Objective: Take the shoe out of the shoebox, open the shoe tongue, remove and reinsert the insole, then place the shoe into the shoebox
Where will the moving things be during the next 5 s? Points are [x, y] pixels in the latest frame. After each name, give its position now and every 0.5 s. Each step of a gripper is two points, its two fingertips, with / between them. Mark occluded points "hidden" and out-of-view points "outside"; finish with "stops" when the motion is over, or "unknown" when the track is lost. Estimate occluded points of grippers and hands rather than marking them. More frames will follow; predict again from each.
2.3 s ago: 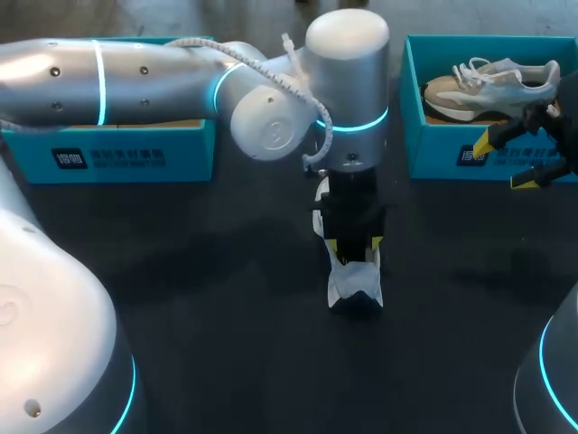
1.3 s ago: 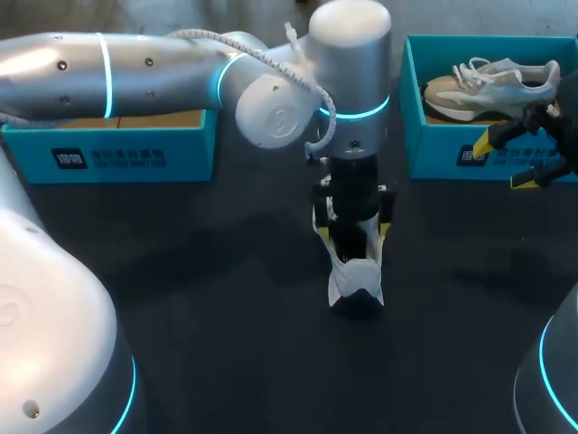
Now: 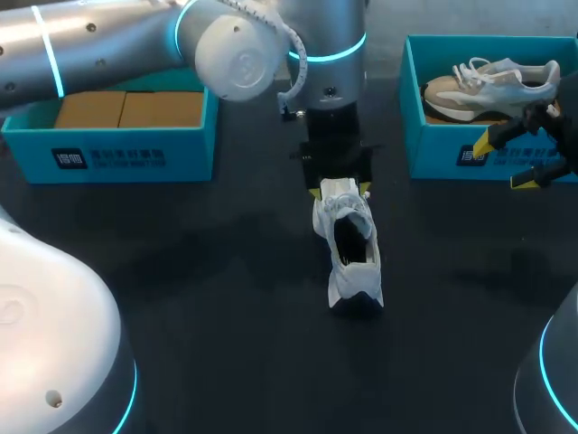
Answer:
robot's left gripper: [358, 191]/[322, 196] [350, 197]/[332, 199] [354, 204]/[341, 205] [351, 223]/[340, 224] [355, 218]/[343, 219] [354, 232]/[342, 232] [361, 232]/[349, 233] [359, 220]/[345, 222] [345, 222]/[340, 224] [340, 244]/[327, 251] [337, 239]/[296, 269]

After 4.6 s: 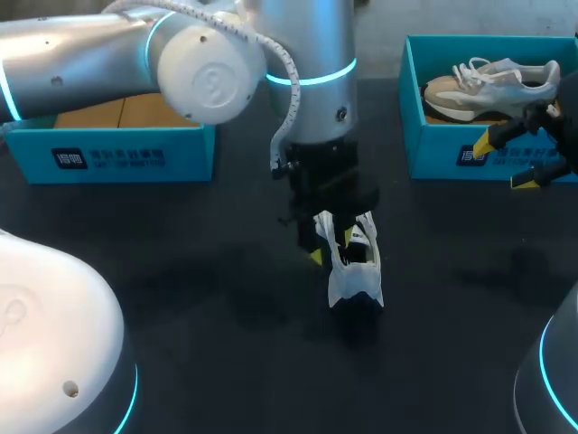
white sneaker with dark N logo: [350, 244] [350, 244] [350, 244] [350, 244] [350, 244] [350, 244] [350, 244] [351, 241] [353, 235] [355, 229] [348, 212]
robot's left gripper: [339, 245]/[321, 257] [338, 239]/[297, 269] [340, 235]/[307, 269] [347, 234]/[341, 278] [351, 245]/[349, 288] [359, 250]/[359, 291] [363, 267]/[364, 293] [364, 277]/[365, 295] [364, 283]/[364, 289] [361, 278]/[362, 283] [352, 258]/[352, 262]

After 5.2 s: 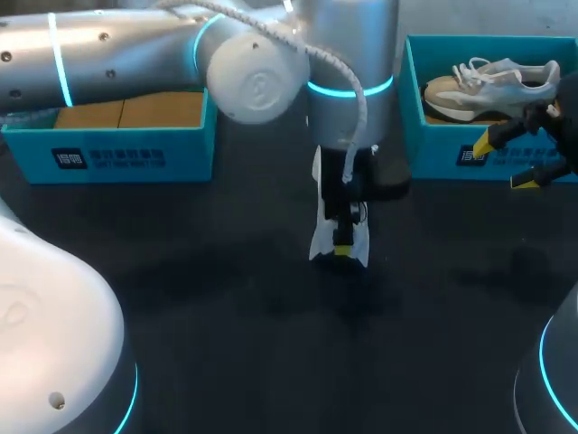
white sneaker with dark N logo: [343, 202] [331, 177] [272, 139] [212, 100] [152, 61] [99, 54] [47, 46] [32, 42] [26, 36] [32, 23] [45, 23]
robot's left gripper: [343, 249]/[344, 253] [323, 224]/[323, 229] [270, 196]/[269, 200] [199, 141]/[198, 144] [125, 91]/[123, 93] [69, 71]/[68, 73] [17, 67]/[15, 70] outside outside [0, 43]/outside outside

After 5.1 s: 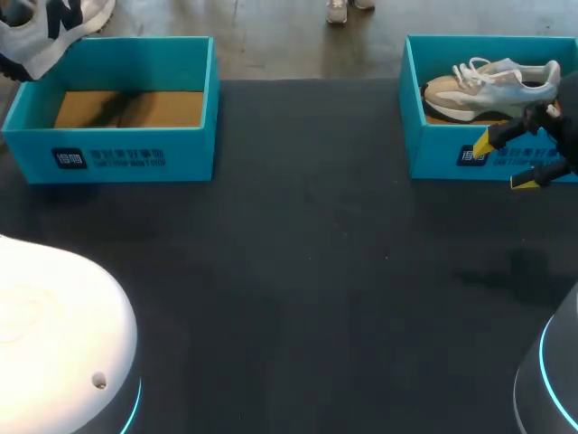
white sneaker with dark N logo: [47, 23] [56, 33] [60, 34] [68, 53] [77, 65] [85, 71] [91, 73] [96, 76] [102, 75] [109, 77] [116, 84]
robot's left gripper: outside outside outside outside outside [3, 61]/outside [12, 67]/[6, 67] [21, 73]/[16, 74] [27, 71]/[22, 71] [40, 72]/[35, 72] [44, 79]/[39, 79]

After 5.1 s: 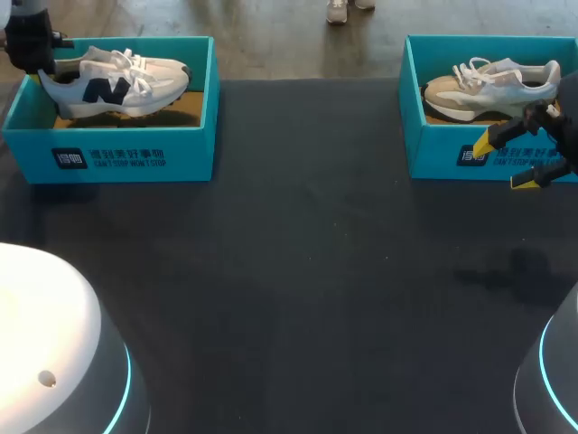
white sneaker with dark N logo: [117, 86] [121, 91] [119, 102] [118, 110] [120, 115] [126, 118] [126, 121] stops
robot's left gripper: [45, 80]/[40, 80] [50, 85]/[45, 85] [49, 94]/[44, 94] [46, 105]/[41, 105] [47, 111]/[42, 110] [53, 115]/[48, 114] [56, 120]/[51, 120] [55, 121]/[50, 121] [57, 121]/[53, 120] [73, 110]/[37, 108] [66, 77]/[20, 81]

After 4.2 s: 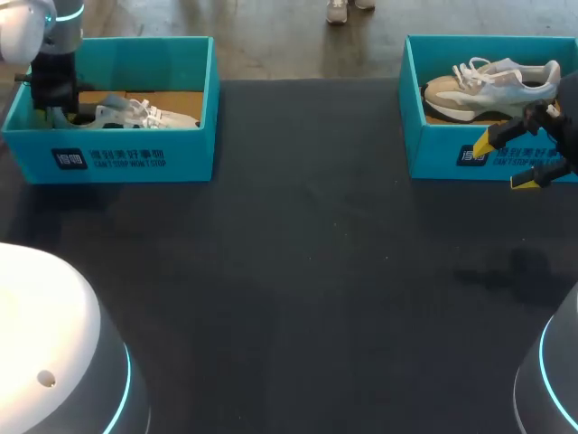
robot's left gripper: [65, 119]/[48, 117] [73, 97]/[29, 98] [61, 67]/[15, 73] [51, 52]/[5, 61] [39, 43]/outside stops
robot's right gripper: [475, 155]/[509, 182] [475, 155]/[509, 182] [475, 155]/[509, 182] [475, 155]/[509, 182] [475, 155]/[509, 182] [475, 155]/[509, 182] [484, 149]/[521, 172] [476, 112]/[524, 122] [471, 81]/[521, 78] [473, 61]/[522, 55] [472, 59]/[520, 53]

